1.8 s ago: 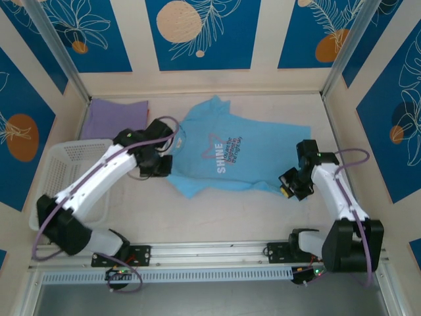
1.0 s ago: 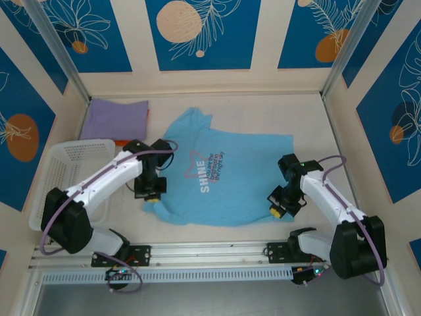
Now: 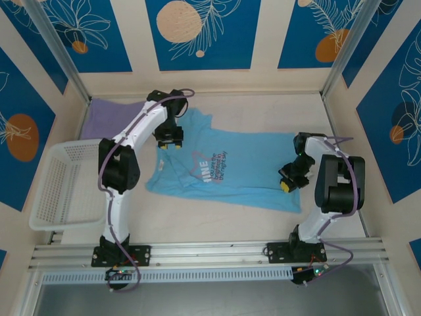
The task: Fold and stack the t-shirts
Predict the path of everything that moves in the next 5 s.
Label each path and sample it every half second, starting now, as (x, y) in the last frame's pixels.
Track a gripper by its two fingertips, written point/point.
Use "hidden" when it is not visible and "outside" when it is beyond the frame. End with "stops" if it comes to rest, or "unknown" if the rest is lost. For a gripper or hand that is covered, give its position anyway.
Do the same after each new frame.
light blue printed t-shirt: (224, 166) (226, 165) (229, 165) (229, 165) (222, 166) (211, 169) (208, 170) stops
robot's left gripper: (167, 147)/(176, 146) (156, 182)/(166, 181) (151, 197)/(169, 194) (159, 190)/(170, 187) (150, 189)/(150, 189) (130, 197)/(141, 194) (149, 180)/(160, 175) (165, 194)/(169, 190) (170, 194)/(174, 190) (172, 192)/(178, 186) (176, 183)/(177, 183)
robot's right gripper: (291, 191)/(291, 191) (301, 189)/(301, 190) (300, 180)/(310, 191) (286, 200)/(291, 206) (286, 206)/(292, 215) (288, 202)/(296, 215) (256, 176)/(266, 183) (232, 182)/(240, 185) (231, 182)/(240, 185) (234, 183)/(243, 186) (236, 185)/(244, 188)

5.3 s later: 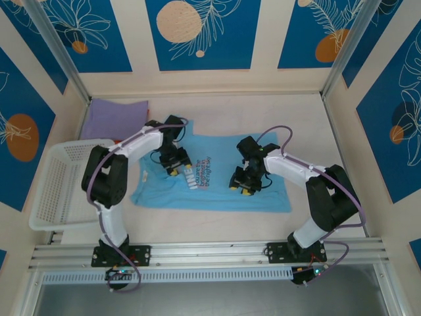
light blue printed t-shirt: (208, 170) (208, 170) (208, 170) (208, 170) (208, 170) (208, 170) (208, 170) (202, 175) (199, 178) stops
robot's left gripper: (179, 172)/(188, 168) (165, 169)/(182, 161) (172, 180)/(183, 167) (183, 172)/(183, 172) (178, 180)/(192, 175) (163, 160)/(173, 155) (150, 202)/(158, 200) (141, 213)/(150, 211) (139, 204)/(154, 199) (144, 131)/(163, 122) (148, 122)/(159, 116)
robot's right gripper: (237, 185)/(246, 189) (241, 188)/(249, 192) (240, 187)/(249, 191) (240, 187)/(249, 191) (241, 188)/(250, 192) (265, 191)/(271, 196) (268, 205)/(273, 209) (268, 211)/(272, 217) (268, 217)/(272, 224) (276, 168)/(283, 181) (275, 140)/(284, 152)

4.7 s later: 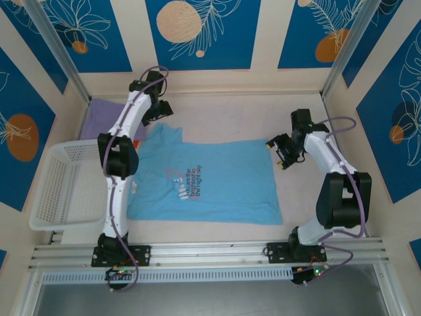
robot's left gripper: (150, 121)/(166, 114) (148, 123)/(159, 117) (154, 123)/(164, 118) (157, 123)/(161, 121) (162, 122)/(162, 122) (163, 120)/(163, 120) (161, 120)/(161, 120) (161, 119)/(161, 119) (172, 117)/(172, 117) stops
robot's right gripper: (275, 148)/(284, 162) (275, 135)/(284, 147) (273, 137)/(281, 148) (278, 138)/(286, 149) (276, 138)/(284, 147) (270, 135)/(278, 142) (270, 138)/(275, 141) (273, 140)/(273, 140) (289, 140)/(289, 140) (271, 135)/(278, 141) (271, 137)/(278, 141)

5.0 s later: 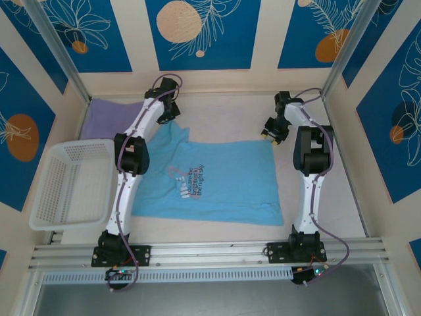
light blue printed t-shirt: (203, 179) (203, 179) (215, 174) (225, 166) (226, 164) (226, 165) (227, 172) (226, 176) (226, 176) (227, 176) (230, 175)
robot's left gripper: (170, 116)/(170, 116) (169, 116)/(169, 116) (178, 115)/(178, 115) (189, 97)/(189, 97) (186, 99)/(186, 99) (180, 104)/(180, 104) (169, 136)/(169, 136) (152, 154)/(156, 153) (158, 136)/(167, 134) (175, 148)/(181, 147) (162, 140)/(172, 137)
robot's right gripper: (271, 136)/(278, 141) (276, 140)/(276, 140) (293, 138)/(293, 138) (299, 126)/(299, 126) (298, 125)/(298, 125) (303, 134)/(303, 134) (302, 151)/(302, 151) (304, 163)/(309, 169) (294, 154)/(298, 160) (285, 158)/(289, 161) (293, 153)/(299, 161)

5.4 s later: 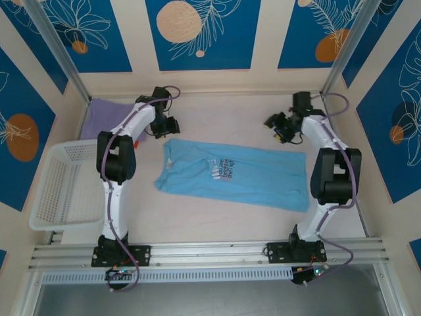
robot's left gripper: (166, 135)/(176, 132) (175, 142)/(182, 140) (175, 143)/(182, 141) (174, 144)/(181, 141) (174, 143)/(181, 141) (173, 143)/(180, 141) (173, 143)/(180, 141) (173, 143)/(180, 141) (171, 133)/(181, 130) (176, 142)/(184, 140) (175, 144)/(184, 142)
robot's right gripper: (271, 126)/(279, 135) (199, 134)/(205, 137) (194, 138)/(201, 140) (192, 143)/(197, 144) (196, 145)/(196, 145) (200, 148)/(200, 148) (208, 165)/(208, 165) (214, 170)/(216, 170) (231, 153)/(235, 155) (205, 156)/(206, 157) (212, 162)/(217, 165)

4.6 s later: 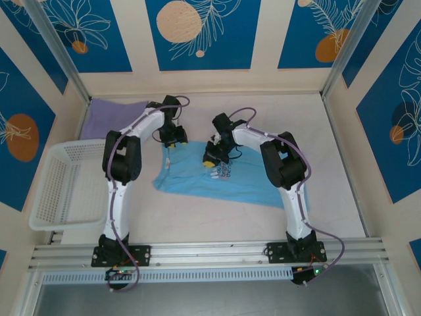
light blue printed t-shirt: (232, 173) (232, 173) (231, 174) (231, 173) (230, 171) (229, 169) (230, 167) (232, 163) (230, 161) (221, 160) (220, 160)
robot's left gripper: (176, 145)/(184, 143) (174, 142)/(184, 140) (173, 139)/(183, 135) (183, 148)/(191, 143) (205, 119)/(212, 112) (196, 117)/(210, 106) (185, 141)/(195, 137) (206, 123)/(216, 118) (185, 120)/(203, 113) (167, 131)/(190, 125) (185, 210)/(201, 206)
robot's right gripper: (208, 162)/(209, 163) (216, 158)/(223, 162) (277, 158)/(283, 165) (277, 168)/(283, 175) (262, 185)/(268, 193) (256, 171)/(266, 178) (244, 198)/(253, 202) (236, 206)/(244, 211) (202, 199)/(210, 204) (198, 193)/(210, 198) (258, 206)/(269, 215)

